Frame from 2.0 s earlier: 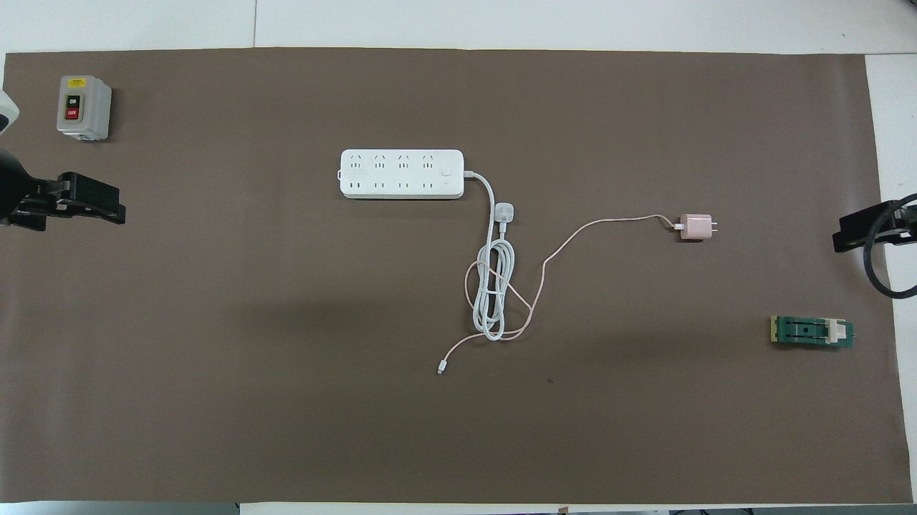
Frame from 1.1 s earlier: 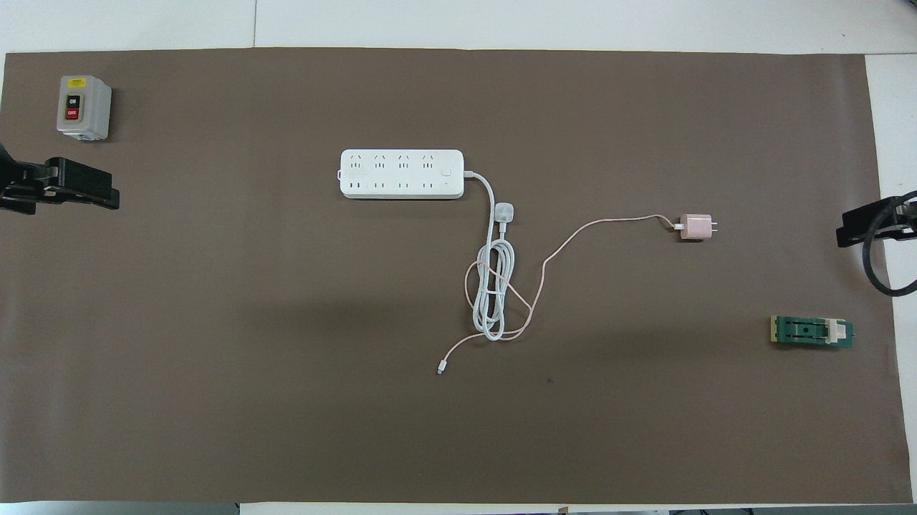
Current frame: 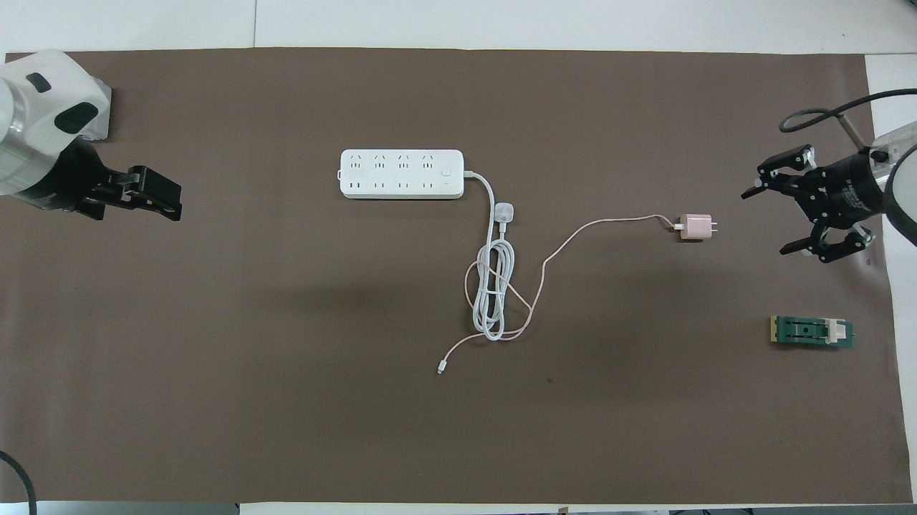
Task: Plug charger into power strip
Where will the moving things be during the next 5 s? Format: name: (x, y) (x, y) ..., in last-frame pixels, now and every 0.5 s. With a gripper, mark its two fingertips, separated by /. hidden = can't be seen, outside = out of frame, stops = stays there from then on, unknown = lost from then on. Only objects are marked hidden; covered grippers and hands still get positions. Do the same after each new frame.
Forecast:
pink charger with cable: (696, 226) (696, 226) (696, 226) (696, 226) (696, 225) (695, 222) (668, 199) (600, 178) (478, 182) (441, 190) (392, 196)
robot's left gripper: (193, 213)/(123, 212) (237, 210)/(181, 219) (284, 170)/(261, 199) (305, 118)/(316, 150) (316, 163)/(330, 186) (315, 197)/(333, 216) (337, 198)/(351, 217) (349, 194)/(360, 213) (359, 188)/(370, 207) (367, 185)/(377, 205) (367, 184)/(377, 204)
robot's right gripper: (753, 240)/(730, 185) (727, 240)/(718, 188) (709, 247)/(700, 198) (704, 252)/(695, 205) (700, 248)/(694, 207) (695, 238)/(692, 214) (676, 206)/(672, 180) (562, 190)/(558, 162) (467, 201)/(464, 172) (416, 211)/(414, 181) (391, 213)/(390, 183)

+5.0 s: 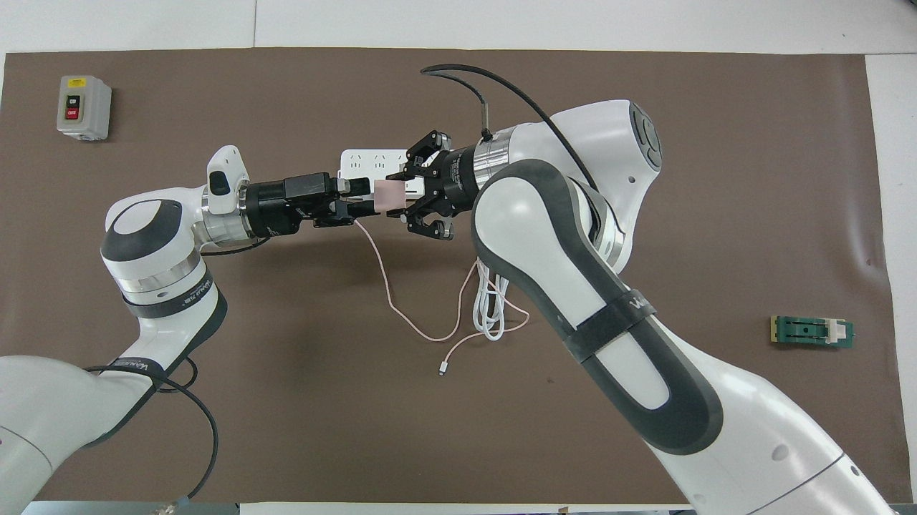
pink charger with cable: (390, 196) (380, 202) (380, 202) (380, 202) (374, 200) (341, 195) (245, 189) (129, 177) (92, 176) (81, 191) (58, 189)
robot's left gripper: (367, 184)/(377, 204) (366, 182)/(377, 202) (368, 182)/(377, 201) (375, 186)/(380, 198) (376, 185)/(378, 190) (328, 177)/(326, 181) (216, 179)/(209, 181) (125, 169)/(109, 166) (101, 167)/(84, 162) (103, 180)/(85, 176) (54, 175)/(31, 176)
robot's right gripper: (391, 214)/(390, 184) (383, 218)/(382, 188) (383, 218)/(382, 187) (384, 217)/(383, 187) (383, 215)/(382, 185) (408, 215)/(410, 155) (538, 162)/(544, 98) (655, 174)/(648, 109) (748, 191)/(711, 138) (846, 183)/(783, 160) outside/(865, 199)

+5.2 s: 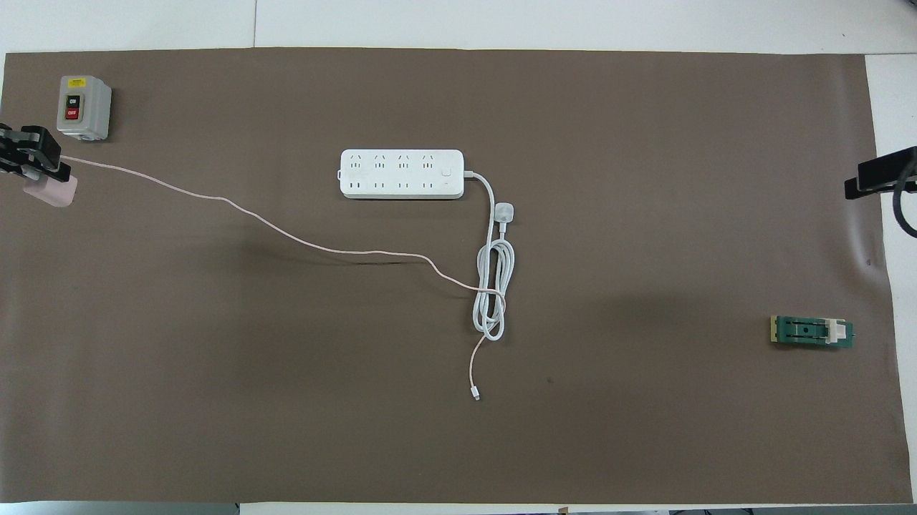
pink charger with cable: (50, 187) (52, 177) (142, 157) (200, 146) (284, 157) (335, 165) (344, 169) (348, 172) stops
robot's left gripper: (38, 175)/(14, 177) (57, 160)/(35, 172) (143, 147)/(131, 166) (208, 134)/(205, 154) (286, 151)/(286, 169) (328, 159)/(329, 176) (333, 162)/(335, 178) (339, 168)/(340, 184) stops
robot's right gripper: outside/(877, 219) outside/(883, 245) outside/(876, 245) outside/(872, 244) outside/(870, 242) stops

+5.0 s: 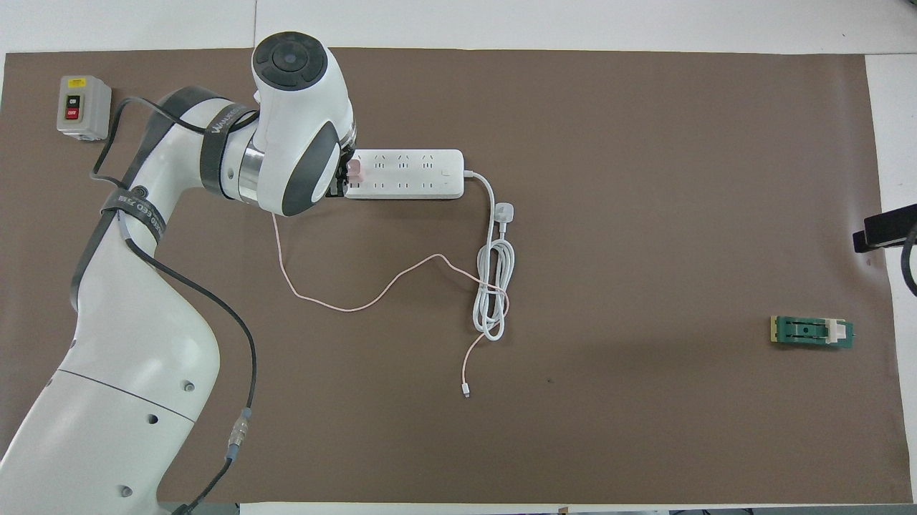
robot's left gripper: (341, 163)/(342, 179) (340, 167)/(340, 184) (340, 168)/(340, 184) (341, 168)/(341, 185) (344, 173)/(344, 190) (343, 173)/(343, 190) (330, 141)/(330, 184) (260, 108)/(234, 162) (122, 120)/(64, 156) (67, 143)/outside (69, 155)/outside

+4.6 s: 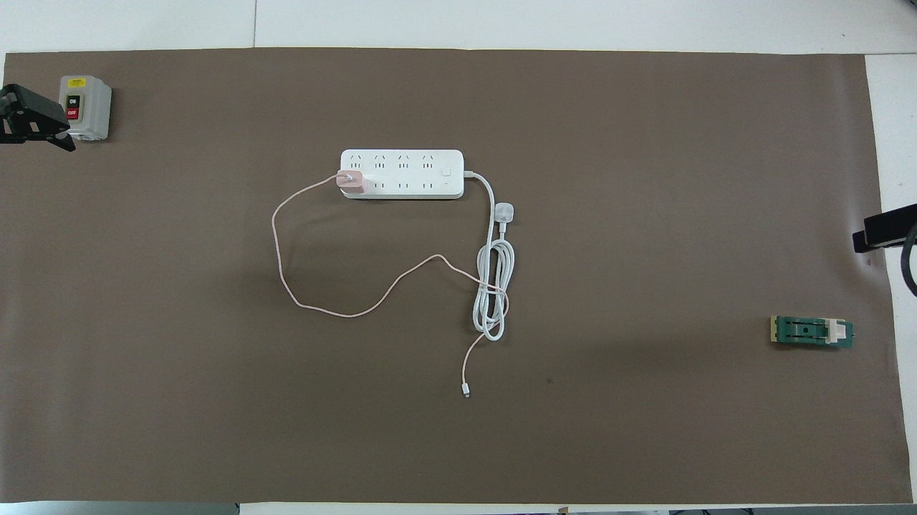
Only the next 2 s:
robot's left gripper: (61, 144)/outside (76, 163)/outside (95, 210)/(16, 227) (116, 230)/(37, 234) (122, 242)/(44, 247)

